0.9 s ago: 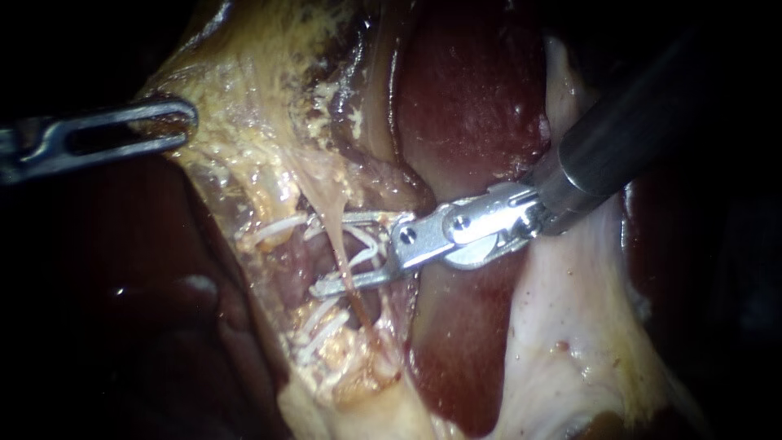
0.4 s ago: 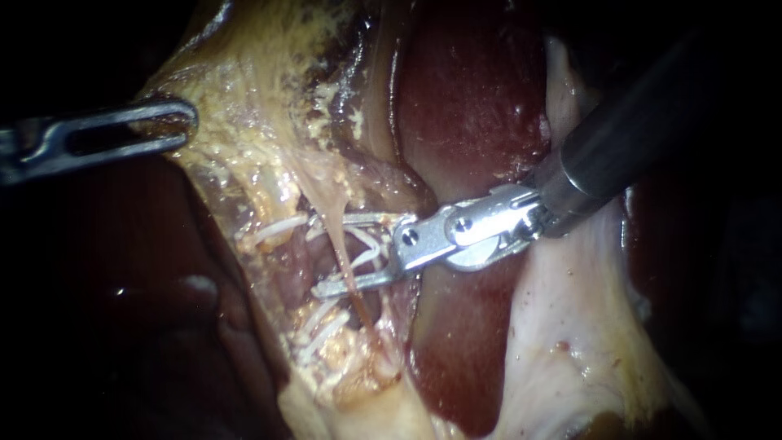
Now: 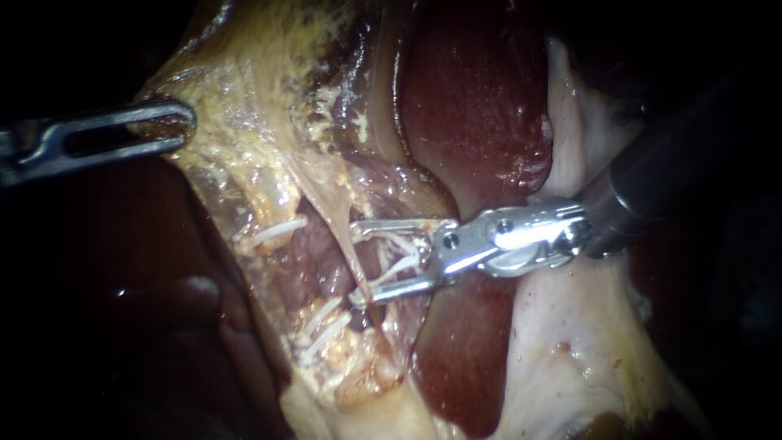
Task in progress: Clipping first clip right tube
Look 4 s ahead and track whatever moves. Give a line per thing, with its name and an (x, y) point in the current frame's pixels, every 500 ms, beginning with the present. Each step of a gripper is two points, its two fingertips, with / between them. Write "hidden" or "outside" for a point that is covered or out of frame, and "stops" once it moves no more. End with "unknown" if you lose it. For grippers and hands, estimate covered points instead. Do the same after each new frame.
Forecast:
white surgical clip: (386, 262) (431, 251) (410, 263) (382, 282) (376, 312) (345, 328) (355, 330) (362, 332) (354, 336)
right gripper: (352, 229)/(352, 299) (392, 216)/(397, 290) (372, 229)/(376, 303) (348, 249)/(347, 320) (340, 285)/(346, 348) (304, 301)/(314, 363) (314, 306)/(327, 365) (325, 314)/(335, 362) (320, 337)/(324, 348)

